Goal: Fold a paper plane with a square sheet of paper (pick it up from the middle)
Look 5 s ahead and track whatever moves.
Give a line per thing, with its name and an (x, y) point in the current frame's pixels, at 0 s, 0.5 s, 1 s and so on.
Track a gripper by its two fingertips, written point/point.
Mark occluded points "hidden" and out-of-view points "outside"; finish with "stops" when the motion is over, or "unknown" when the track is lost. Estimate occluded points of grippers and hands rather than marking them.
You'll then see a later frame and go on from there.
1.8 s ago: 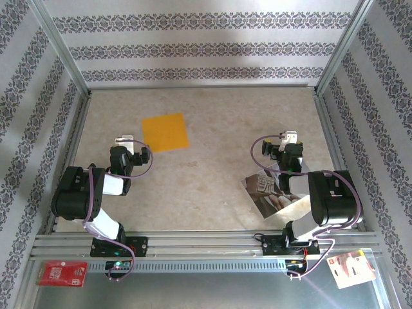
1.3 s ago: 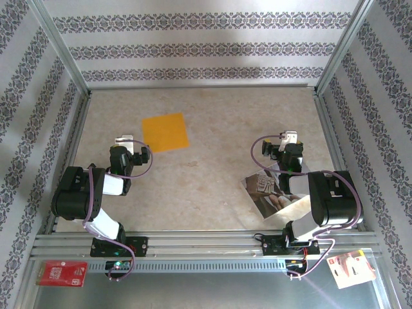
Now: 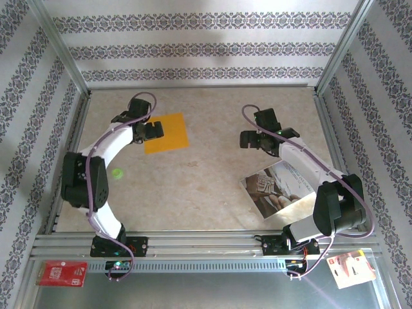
orange paper sheet: (165, 133) (165, 133) (165, 133) (165, 133) (166, 136) (175, 141) (191, 151) (200, 164) (202, 169) stops
robot's left gripper: (136, 138)/(157, 133) (153, 132)/(174, 130) (155, 133)/(175, 131) (156, 136)/(176, 134) (157, 140)/(176, 137) (166, 141)/(175, 140) (204, 146)/(207, 144) (202, 168)/(205, 166) (197, 173)/(200, 171) stops
robot's right gripper: (246, 140)/(268, 141) (219, 142)/(240, 138) (217, 142)/(238, 138) (218, 146)/(239, 143) (219, 147)/(239, 145) (219, 148)/(240, 146) (239, 141)/(260, 143) (226, 153)/(244, 154) (213, 161)/(226, 164) (207, 162)/(216, 165) (212, 159)/(220, 161)

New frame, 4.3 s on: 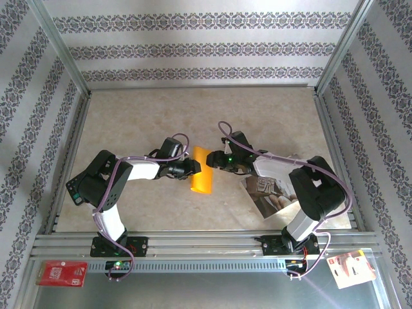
robot's right gripper: (208, 162)/(218, 164) (209, 161)/(218, 163) (216, 156)/(224, 158) (211, 165)/(214, 166) (210, 166)/(212, 167) (213, 161)/(216, 161) (221, 154)/(223, 155) (221, 155)/(222, 156) (213, 166)/(213, 166) (208, 167)/(208, 167) (208, 169)/(208, 169)

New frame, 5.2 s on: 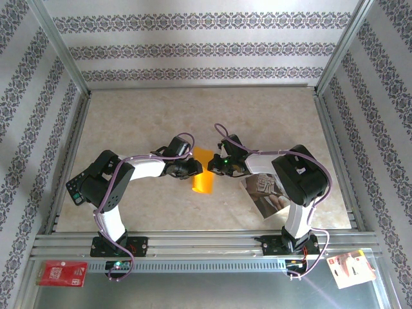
robot's left gripper: (196, 175)/(201, 174) (196, 175)/(201, 173) (194, 173)/(204, 171) (187, 168)/(197, 166) (200, 168)/(202, 168) (195, 172)/(197, 172) (194, 173)/(198, 172) (193, 169)/(197, 168) (194, 160)/(197, 159) stops
robot's right gripper: (208, 170)/(208, 170) (208, 170)/(208, 170) (208, 170)/(209, 170) (208, 170)/(208, 170) (208, 170)/(208, 170) (208, 169)/(208, 170) (208, 169)/(208, 169) (207, 169)/(207, 169) (207, 169)/(207, 169) (211, 164)/(212, 164) (205, 157)/(207, 158)

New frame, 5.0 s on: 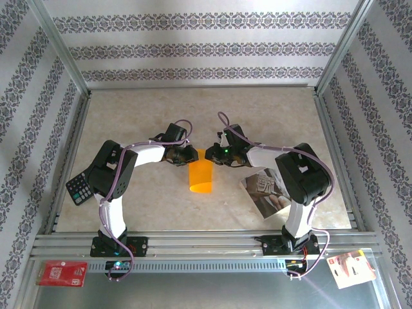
robot's left gripper: (194, 160)/(197, 159) (194, 160)/(198, 159) (196, 167)/(200, 165) (193, 179)/(196, 178) (193, 185)/(195, 184) (193, 185)/(195, 184) (188, 189)/(191, 188) (196, 163)/(198, 162) (194, 160)/(197, 159) (195, 153)/(198, 152) (195, 155)/(198, 153)
robot's right gripper: (205, 158)/(206, 158) (208, 168)/(208, 168) stops

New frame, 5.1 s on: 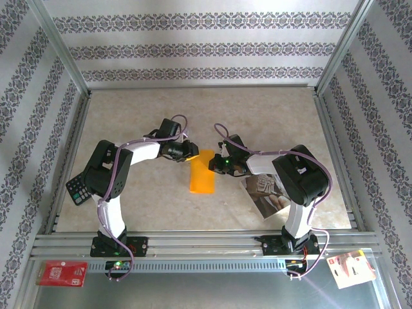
orange paper sheet: (202, 171) (202, 171) (202, 171) (202, 172) (203, 173) (203, 174) (203, 177) stops
robot's left gripper: (195, 156)/(199, 154) (193, 162)/(196, 161) (193, 177)/(196, 176) (195, 175)/(197, 174) (195, 178)/(195, 178) (195, 181)/(195, 181) (195, 185)/(195, 185) stops
robot's right gripper: (210, 168)/(210, 168) (210, 168)/(210, 168) (210, 168)/(210, 168) (210, 168)/(211, 168) (211, 168)/(211, 168) (213, 167)/(215, 167) (196, 170)/(196, 170) (192, 173)/(192, 173) (194, 167)/(194, 167) (198, 157)/(198, 157) (210, 143)/(210, 143)

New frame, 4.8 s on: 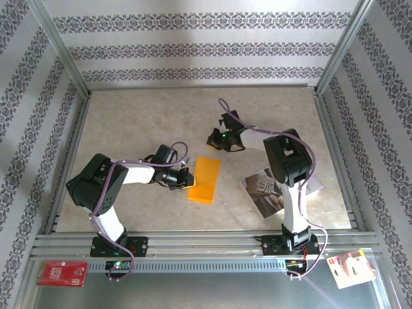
robot's left gripper: (194, 186)/(194, 186) (194, 185)/(194, 185) (193, 186)/(193, 186) (189, 193)/(189, 193) (184, 204)/(184, 204) (181, 185)/(187, 183) (197, 173)/(200, 172) (199, 168)/(200, 168) (200, 169)/(202, 168) (199, 182)/(199, 181) (199, 183)/(199, 183)
robot's right gripper: (208, 145)/(208, 145) (196, 159)/(196, 159) (196, 167)/(196, 167) (197, 167)/(197, 167) (197, 167)/(197, 167) (195, 170)/(195, 170) (218, 172)/(221, 172) (217, 178)/(222, 179) (214, 188)/(220, 188) (214, 196)/(220, 197) (213, 196)/(219, 197)

